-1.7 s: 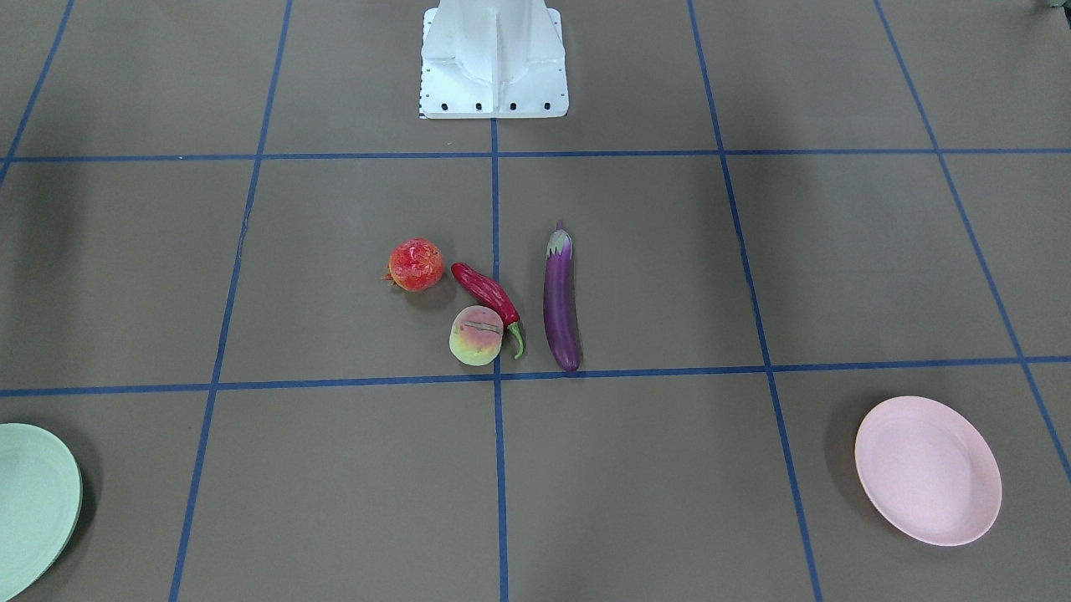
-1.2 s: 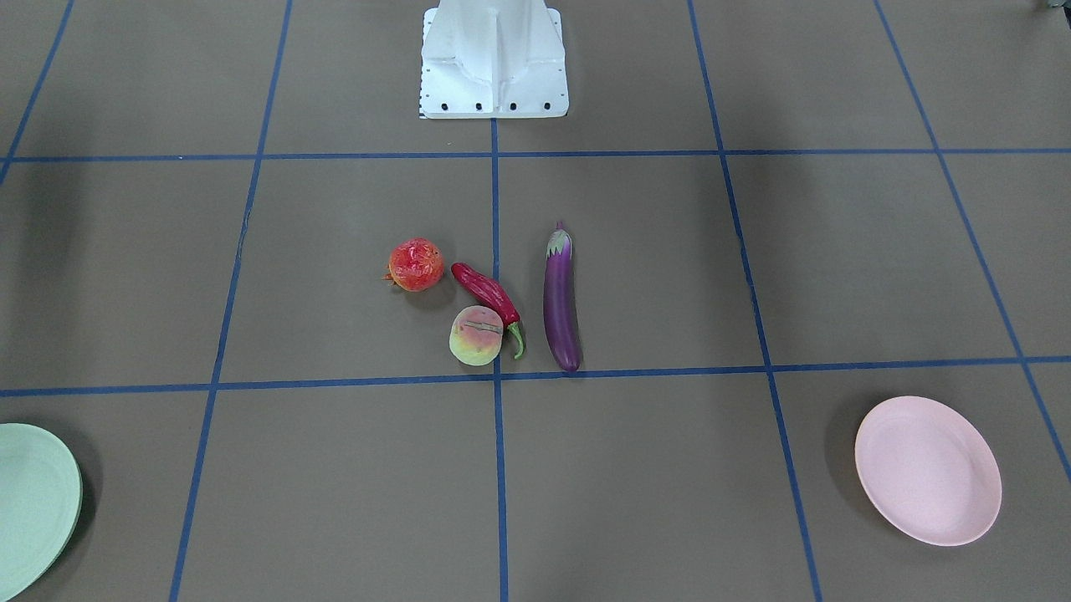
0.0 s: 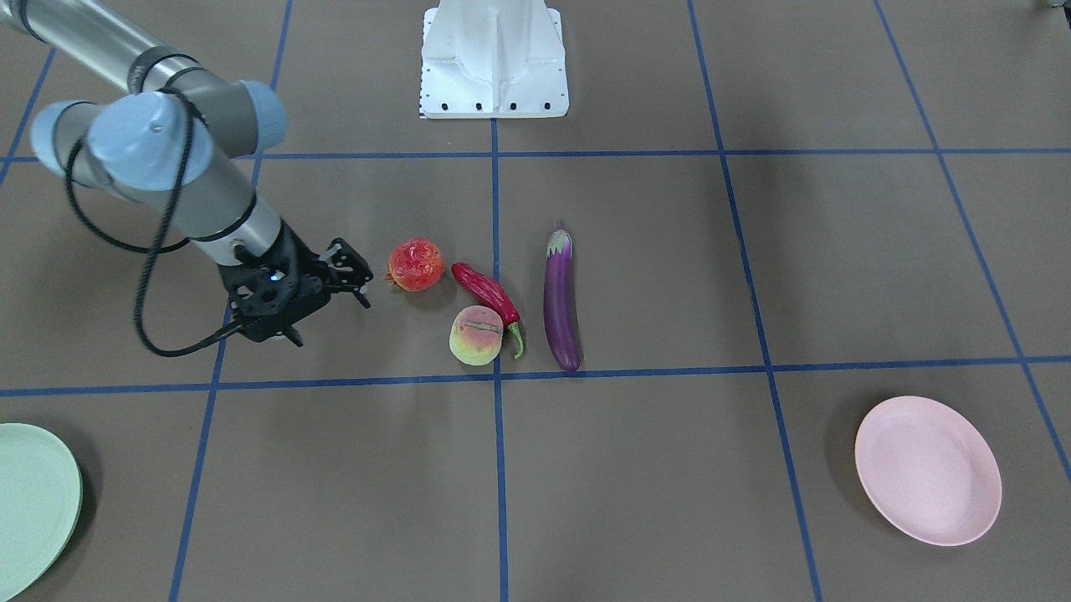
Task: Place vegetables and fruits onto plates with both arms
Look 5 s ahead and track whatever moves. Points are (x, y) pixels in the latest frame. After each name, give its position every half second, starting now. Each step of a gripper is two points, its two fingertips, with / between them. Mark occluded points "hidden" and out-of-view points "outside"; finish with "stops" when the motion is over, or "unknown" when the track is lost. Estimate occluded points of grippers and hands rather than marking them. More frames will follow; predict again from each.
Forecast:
red pomegranate: (415, 266) (415, 266) (415, 266) (415, 266) (388, 273) (276, 330) (92, 431) hidden hidden hidden hidden
robot's right gripper: (347, 313)/(284, 351) (444, 284)/(383, 309) (445, 272)/(385, 288) (436, 261)/(380, 276) (432, 253)/(382, 268) (309, 309)/(244, 333) (92, 435)/(17, 465) outside outside (114, 448)/(24, 484) (392, 371)/(323, 397)

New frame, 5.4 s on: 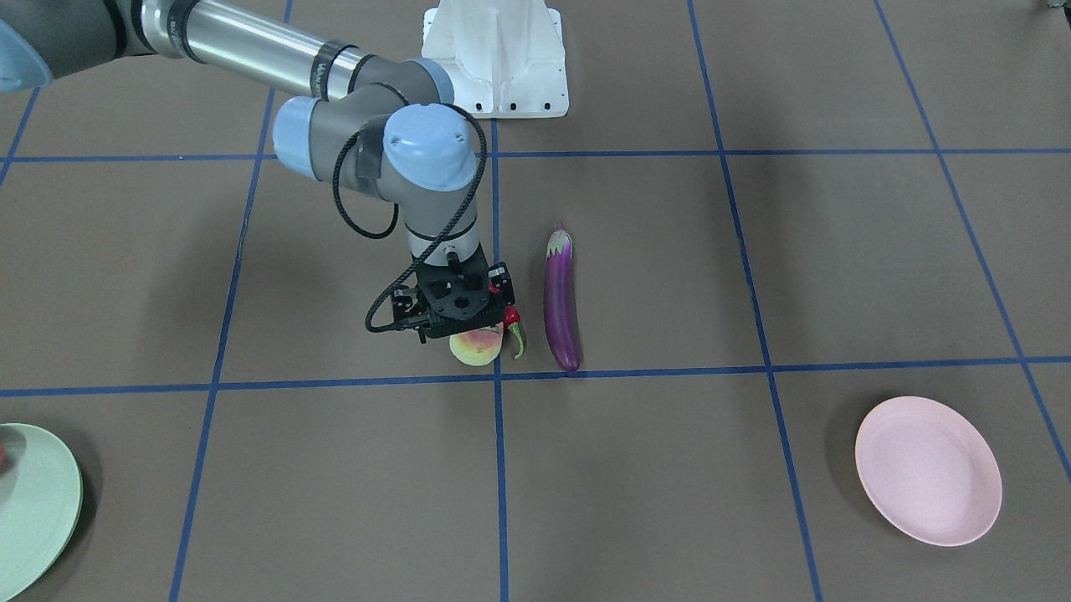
yellow-pink peach: (475, 336) (475, 336) (475, 336) (361, 397) (232, 455) (86, 476) (5, 485) (10, 477) stops
robot's left gripper: outside outside outside outside outside outside outside outside outside outside/(1047, 260) (864, 317)/(798, 305)
robot's right gripper: (483, 331)/(419, 347) (502, 327)/(441, 336) (496, 331)/(445, 339) (465, 362)/(407, 375) (258, 444)/(190, 472) (44, 480)/outside outside outside outside outside outside

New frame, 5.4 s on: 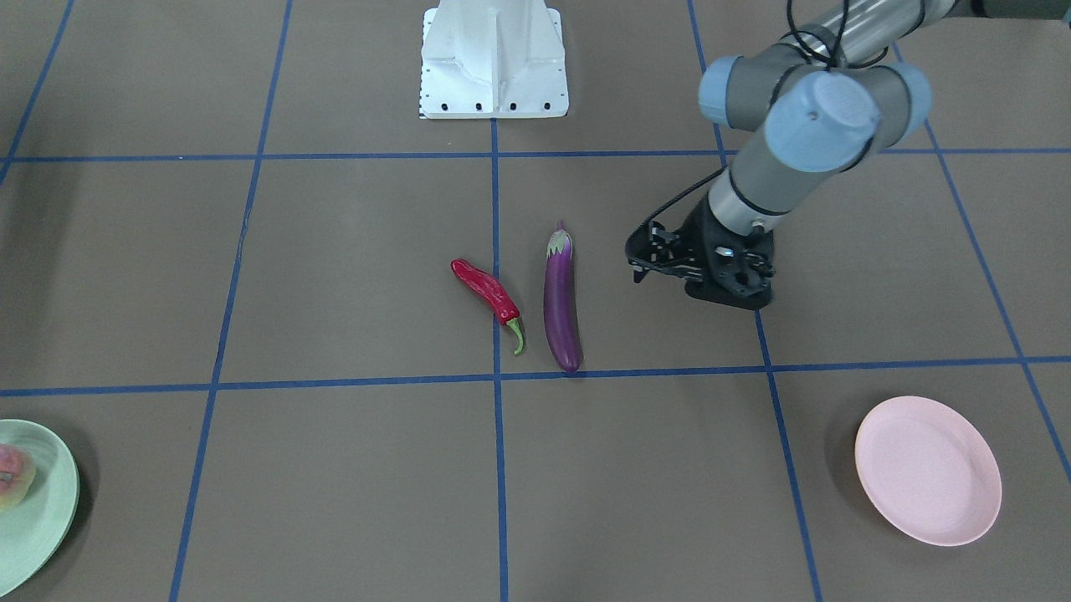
purple eggplant: (561, 301) (561, 301) (564, 301) (597, 325) (652, 368) (713, 409) (818, 441) (919, 471) stops
robot's left gripper: (698, 293)/(636, 280) (594, 282)/(536, 281) (578, 296)/(537, 298) (571, 299)/(545, 301) (592, 322)/(569, 322) (728, 401)/(702, 396) (911, 468)/(882, 458) (960, 472)/(912, 453) (966, 481)/(891, 452) (827, 454)/(756, 440) (649, 374)/(589, 384)

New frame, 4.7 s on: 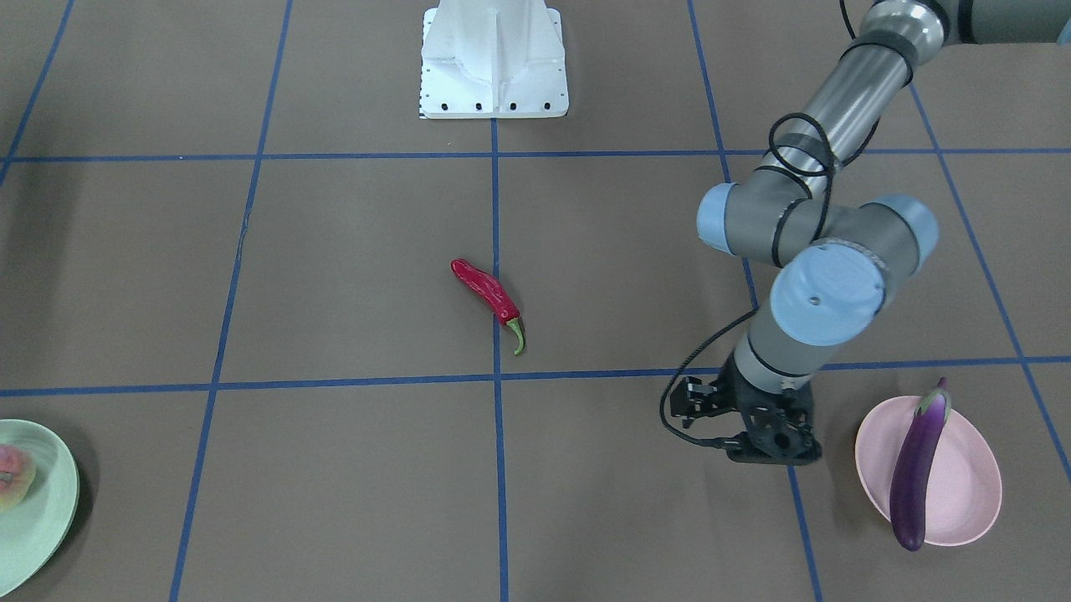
red chili pepper: (490, 298) (490, 298) (490, 298) (517, 309) (642, 361) (768, 414) (891, 456) (963, 478) (962, 485) stops
robot's left gripper: (755, 428)/(688, 424) (590, 339)/(533, 355) (519, 288)/(467, 307) (509, 289)/(475, 300) (548, 318)/(527, 323) (724, 408)/(699, 406) (926, 470)/(897, 464) (990, 490)/(960, 482) (1019, 502)/(949, 481) (1058, 483)/(972, 462) outside

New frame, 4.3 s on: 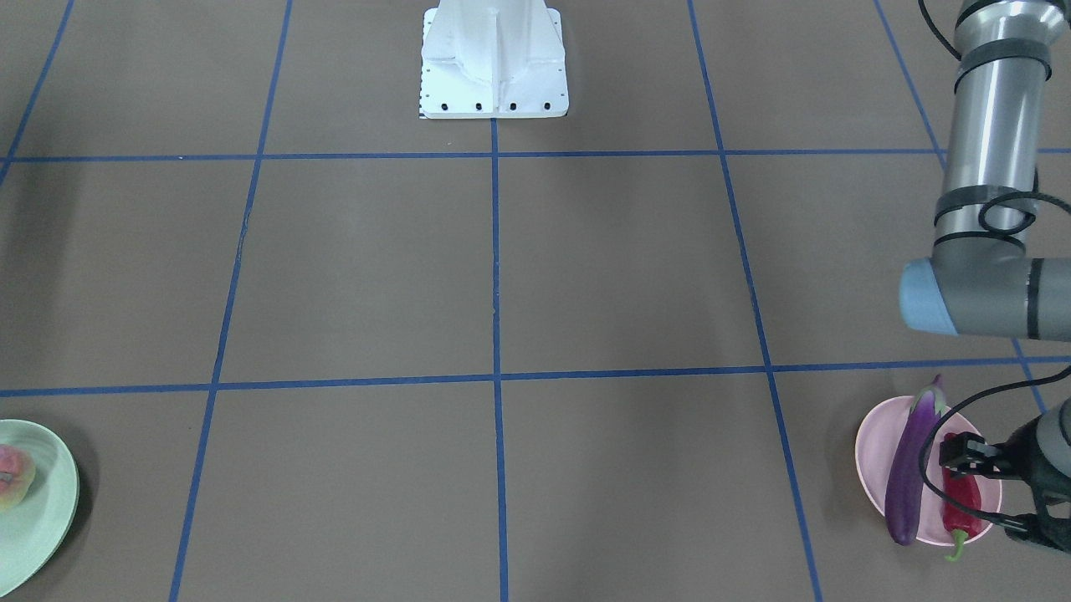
robot's left gripper: (1041, 495)/(956, 472) outside/(1043, 412) outside outside outside outside outside stops

